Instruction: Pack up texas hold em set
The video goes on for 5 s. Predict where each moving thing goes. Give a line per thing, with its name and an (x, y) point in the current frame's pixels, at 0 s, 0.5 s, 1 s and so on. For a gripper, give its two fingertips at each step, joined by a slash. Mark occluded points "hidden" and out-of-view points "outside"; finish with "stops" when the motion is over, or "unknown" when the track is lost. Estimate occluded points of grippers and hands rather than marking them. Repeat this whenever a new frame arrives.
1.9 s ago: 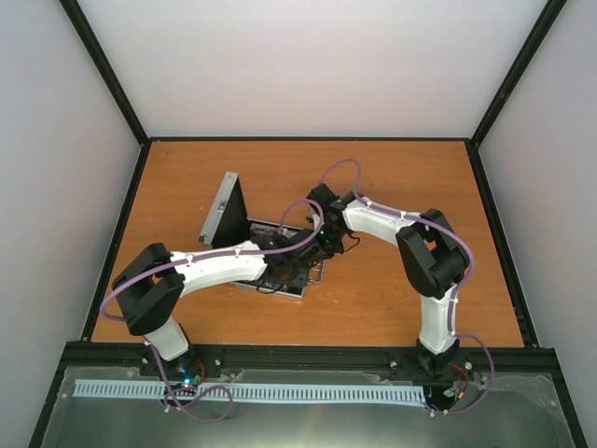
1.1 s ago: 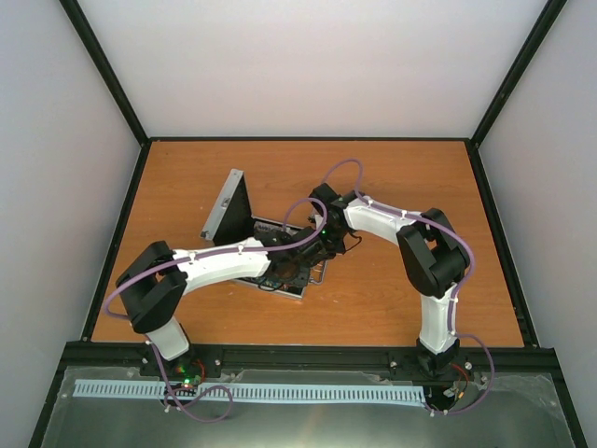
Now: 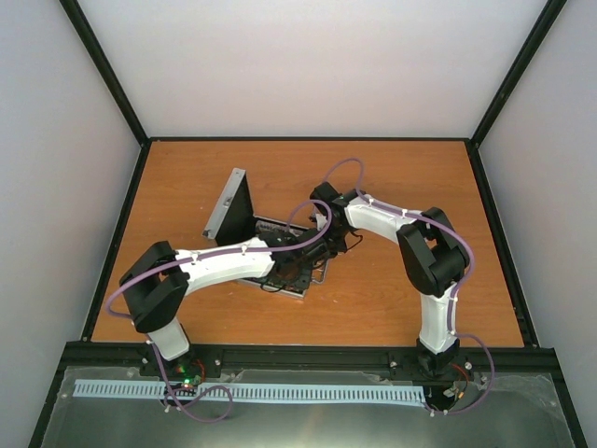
robot's left gripper: (287, 281)/(300, 284) (285, 279)/(301, 283) (281, 278)/(302, 283) (277, 278)/(303, 286) (276, 279)/(304, 288) (283, 283)/(311, 293) (283, 259)/(317, 268) (269, 190)/(307, 189) (247, 171)/(284, 169) (242, 181)/(279, 178) (240, 181)/(277, 177)
robot's right gripper: (312, 260)/(315, 260) (312, 260)/(316, 260) (313, 259)/(316, 259) (313, 259)/(316, 259) (313, 259)/(317, 259) (314, 257)/(317, 257) (310, 251)/(328, 250) (319, 258)/(328, 255) (307, 279)/(313, 278) (300, 286)/(306, 286) (303, 292)/(308, 291)

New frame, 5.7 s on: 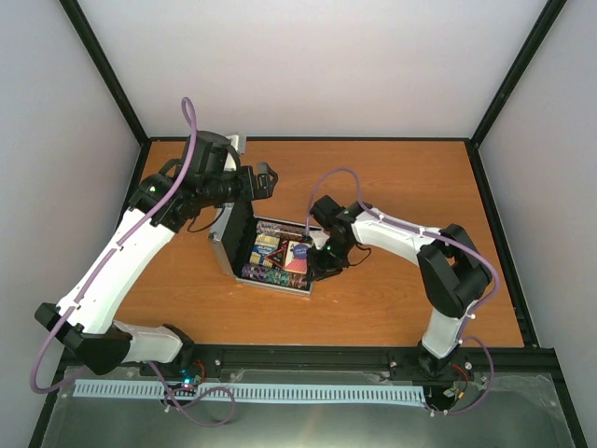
aluminum poker case: (267, 242) (267, 242) (267, 242) (267, 242) (269, 242) (269, 242) (272, 243) (279, 248) (284, 252) (289, 251) (299, 248)
robot's left gripper: (238, 181)/(275, 176) (238, 181)/(275, 176) (238, 181)/(275, 177) (236, 184)/(273, 179) (209, 189)/(243, 178) (210, 221)/(241, 205) (222, 216)/(253, 202) (275, 236)/(303, 228) (250, 224)/(277, 212) (239, 221)/(265, 206) (281, 204)/(304, 194)
robot's right gripper: (308, 281)/(315, 279) (307, 281)/(313, 280) (308, 282)/(312, 282) (308, 283)/(312, 283) (308, 253)/(331, 247) (337, 243)/(368, 242) (348, 235)/(378, 239) (349, 233)/(380, 238) (337, 232)/(361, 237) (340, 236)/(365, 241) (348, 235)/(375, 238)

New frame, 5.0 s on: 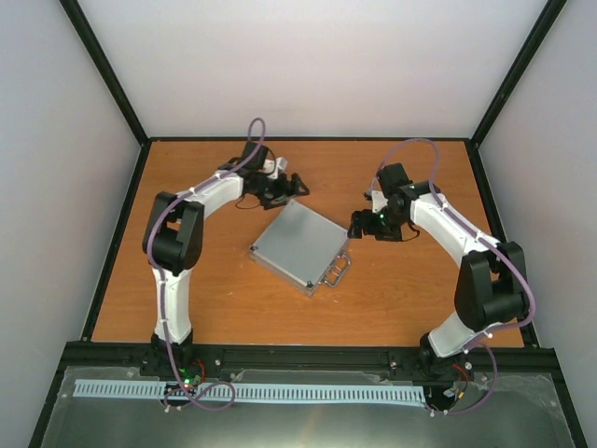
aluminum poker case: (300, 247) (310, 248) (310, 248) (310, 248) (308, 249) (306, 250) (304, 252) (304, 254) (304, 258) stops
robot's left gripper: (287, 203)/(310, 193) (286, 182)/(310, 182) (277, 225)/(300, 228) (277, 227)/(299, 232) (274, 229)/(296, 235) (271, 230)/(293, 237) (266, 235)/(287, 243) (264, 239)/(285, 246) (262, 246)/(283, 253) stops
robot's right gripper: (349, 235)/(376, 238) (342, 263)/(358, 266) (335, 274)/(350, 275) (333, 274)/(348, 274) (328, 277)/(341, 277) (326, 277)/(339, 280) (324, 273)/(338, 279) (322, 267)/(336, 276) (322, 267)/(336, 279) (324, 270)/(335, 282) (324, 275)/(330, 283)

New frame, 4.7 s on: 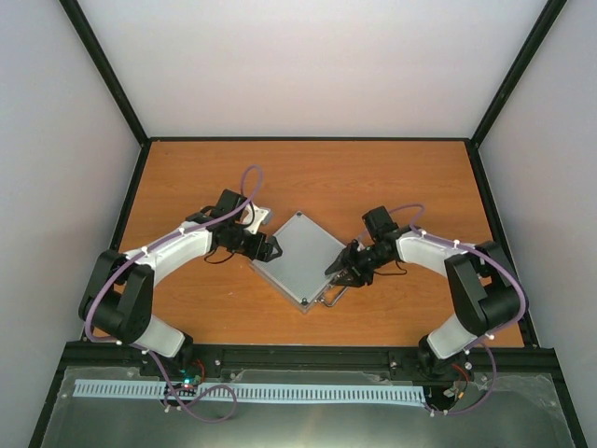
aluminum poker case: (303, 261) (301, 263) (301, 263) (301, 263) (334, 239) (345, 230) (346, 227) stops
robot's left gripper: (261, 248)/(282, 254) (260, 249)/(281, 256) (242, 249)/(274, 246) (251, 277)/(278, 261) (290, 230)/(312, 217) (299, 221)/(319, 213) (306, 241)/(323, 236) (309, 245)/(321, 242) stops
robot's right gripper: (325, 272)/(334, 283) (324, 275)/(331, 283) (329, 255)/(346, 263) (336, 242)/(354, 249) (336, 249)/(356, 254) (334, 258)/(351, 261) (337, 263)/(354, 266) (333, 259)/(349, 263) (334, 255)/(348, 263) (332, 252)/(343, 261) (335, 253)/(342, 259)

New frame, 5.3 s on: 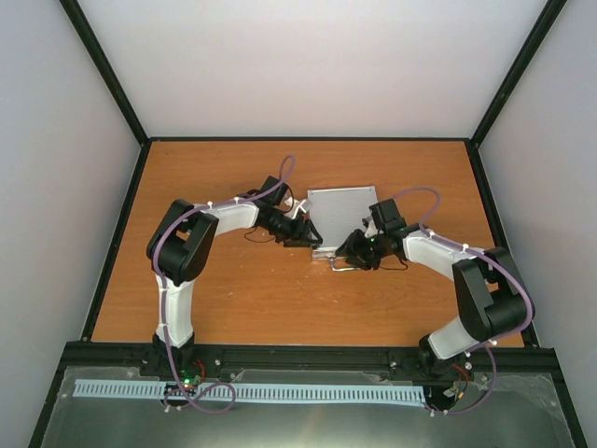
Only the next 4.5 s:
robot's left gripper: (311, 246)/(322, 244) (312, 247)/(323, 244) (312, 247)/(323, 244) (312, 247)/(323, 244) (294, 220)/(315, 219) (305, 178)/(324, 181) (312, 189)/(328, 191) (312, 193)/(326, 196) (311, 195)/(325, 198) (306, 193)/(324, 196)
robot's right gripper: (337, 252)/(346, 260) (337, 248)/(349, 259) (338, 247)/(346, 254) (339, 244)/(349, 252) (352, 256)/(354, 257) (355, 262)/(355, 262) (354, 261)/(354, 261) (351, 261)/(352, 262) (351, 262)/(351, 263) (354, 261)/(358, 263)

